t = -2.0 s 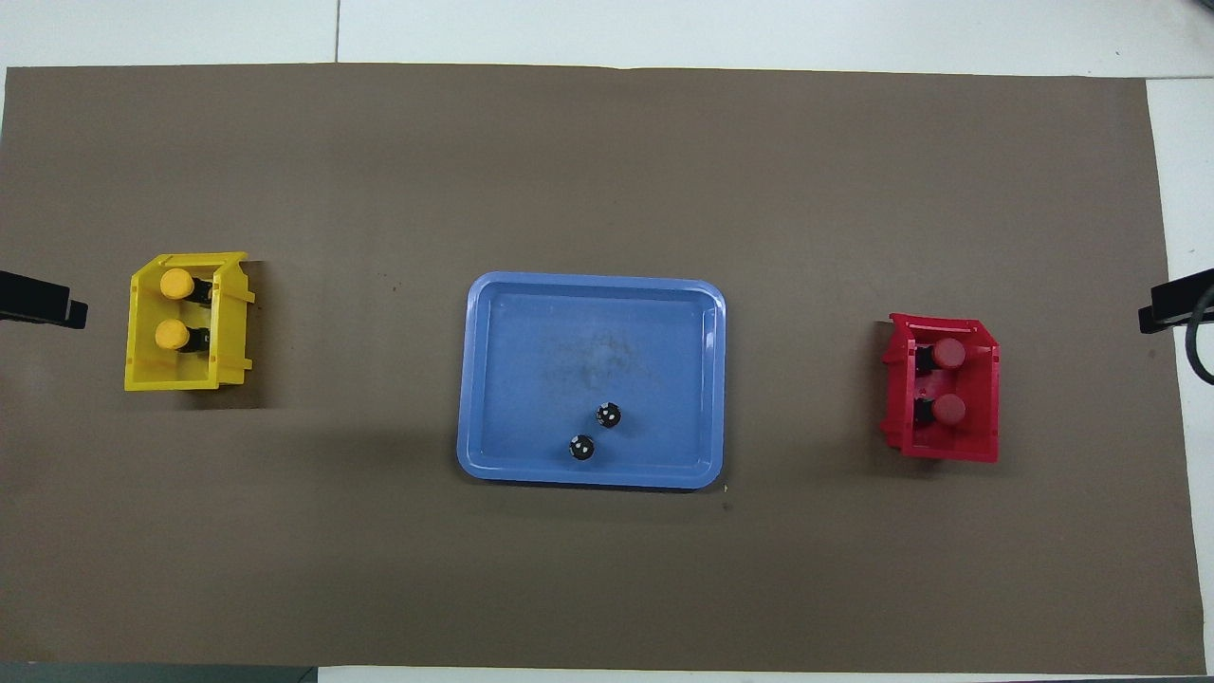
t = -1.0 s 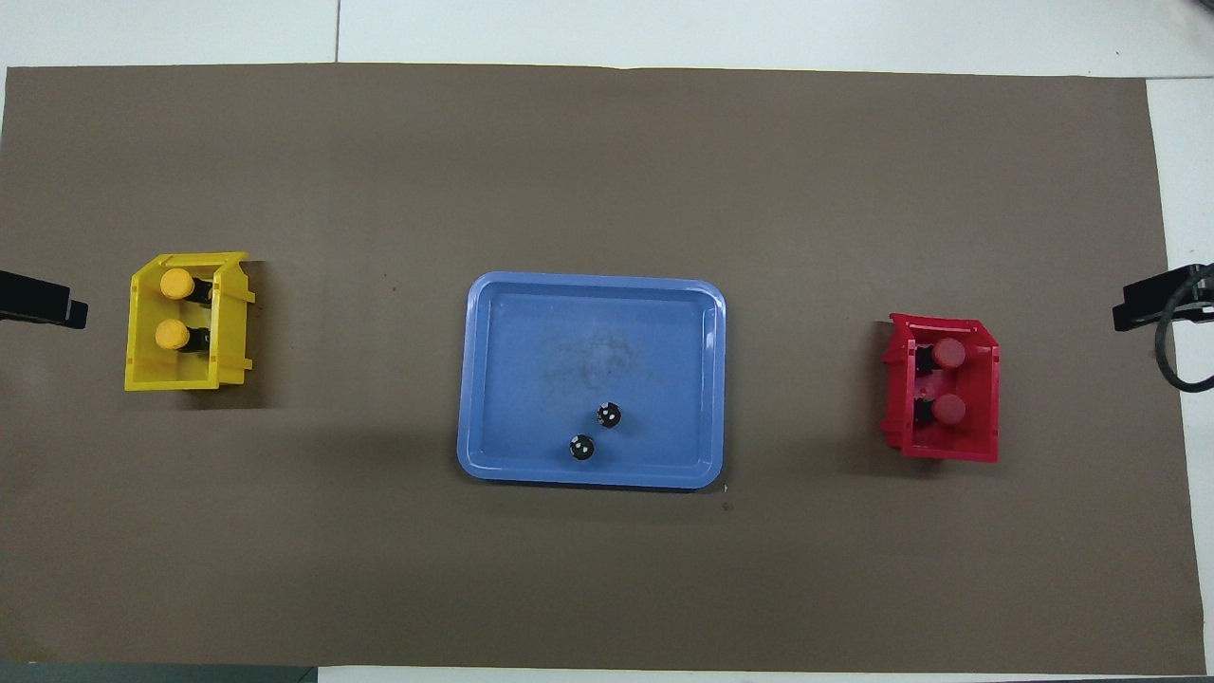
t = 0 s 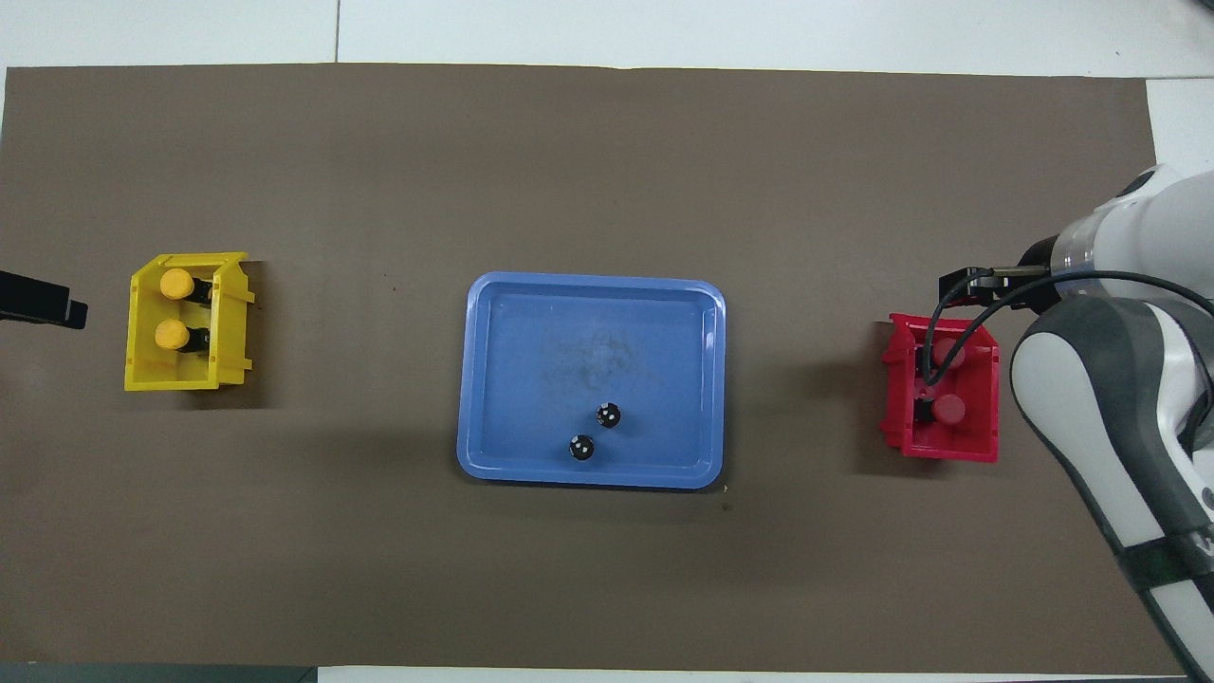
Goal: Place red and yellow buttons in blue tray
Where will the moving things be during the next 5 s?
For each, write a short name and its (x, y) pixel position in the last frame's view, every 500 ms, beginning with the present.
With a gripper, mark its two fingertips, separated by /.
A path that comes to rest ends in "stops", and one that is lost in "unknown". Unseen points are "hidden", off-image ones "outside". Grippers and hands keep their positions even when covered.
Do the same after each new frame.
red button: (943, 355) (943, 355) (943, 355) (943, 355) (943, 355) (931, 339) (876, 263) hidden hidden hidden (609, 328)
robot's left gripper: (72, 314)/outside (72, 314)/outside (76, 322)/outside (67, 328)/outside (63, 331)/outside (63, 333)/outside (69, 339)/outside (69, 341)/outside (82, 360)/outside (126, 317)/(48, 317) (181, 281)/(126, 282)
robot's right gripper: (1015, 296)/(949, 295) (984, 321)/(927, 319) (975, 335)/(921, 334) (981, 341)/(931, 341) (976, 349)/(930, 350) (974, 342)/(942, 343) (941, 250)/(902, 251) (682, 277)/(647, 274) (628, 310)/(597, 308) (628, 327)/(597, 326) (802, 262)/(716, 255)

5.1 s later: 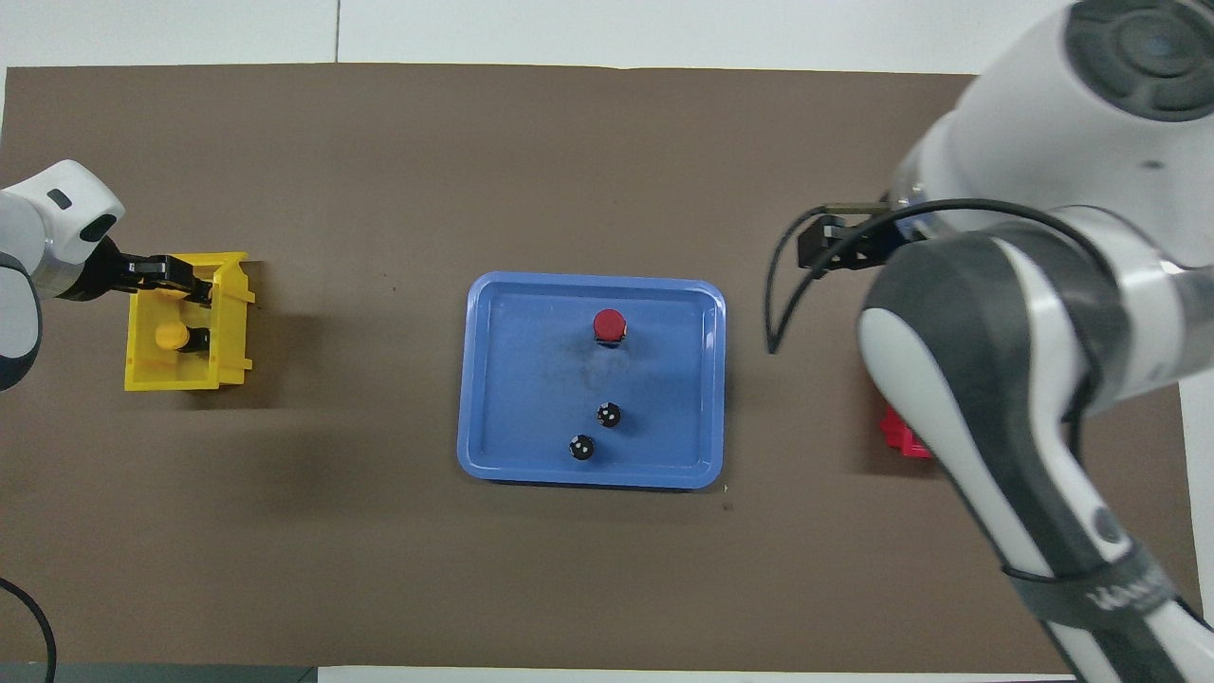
red button: hidden (943, 410) (943, 410) (943, 410) (943, 410) (943, 410) (944, 408) (958, 374) (834, 343) (676, 320) (671, 328)
yellow button: (184, 286) (184, 286) (186, 283) (240, 254) (480, 307) (554, 334) stops
robot's left gripper: (185, 281)/(130, 283) (200, 279)/(148, 280) (189, 278)/(158, 278) (255, 240)/(218, 241) (500, 294)/(467, 296) (563, 321)/(533, 323) (566, 319)/(525, 323) (546, 311)/(478, 320) (267, 278)/(178, 283) (138, 304)/(64, 307) (179, 327)/(121, 328)
robot's right gripper: (912, 269)/(820, 267) (994, 321)/(920, 321) (987, 369)/(925, 368) (983, 384)/(927, 381) (980, 394)/(925, 392) (982, 401)/(929, 401) (969, 399)/(938, 400) (999, 355)/(964, 357) (789, 301)/(753, 298) (694, 316)/(663, 314) (710, 322)/(657, 320)

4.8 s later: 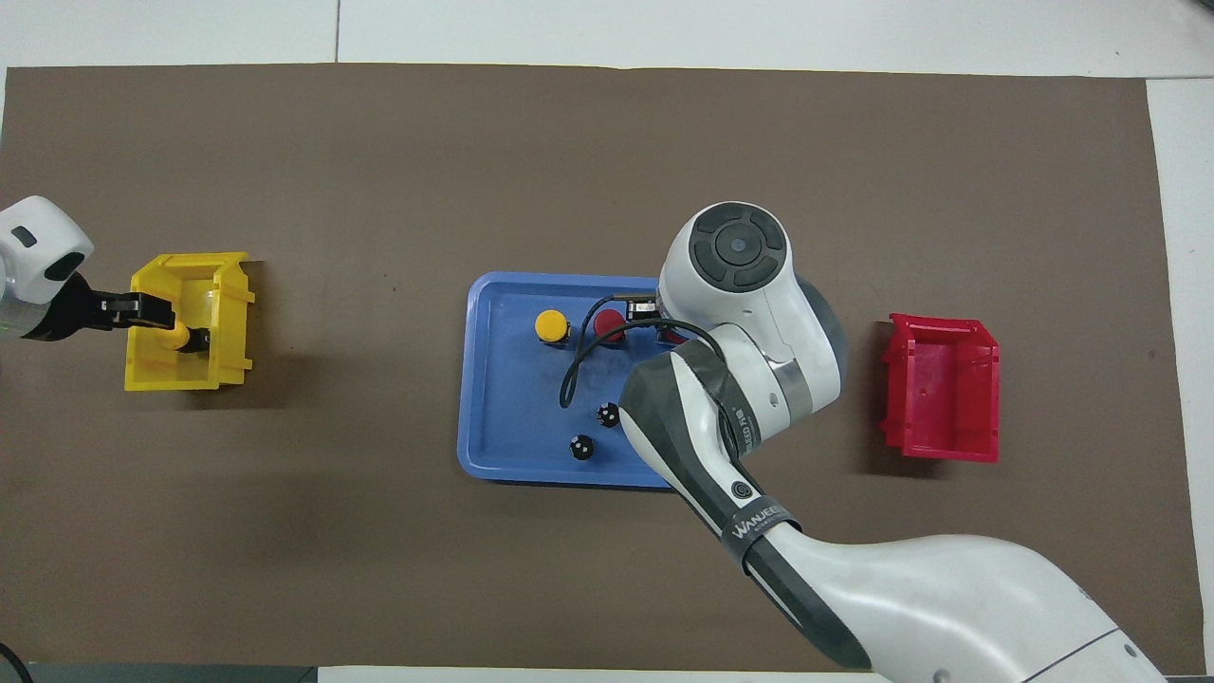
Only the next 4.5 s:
yellow button: (180, 336) (180, 336) (169, 329) (242, 320) (410, 325) (498, 342) stops
robot's left gripper: (165, 318)/(105, 320) (187, 330)/(131, 331) (192, 336)/(158, 336) (177, 285)/(141, 287) (453, 334)/(420, 335) (508, 339)/(478, 339) (512, 332)/(475, 334) (500, 306)/(423, 311) (322, 285)/(230, 294) (174, 306)/(76, 308)
robot's right gripper: (698, 322)/(664, 321) (756, 284)/(680, 274) (1112, 256)/(1007, 240) (1208, 307)/(1106, 296) stops

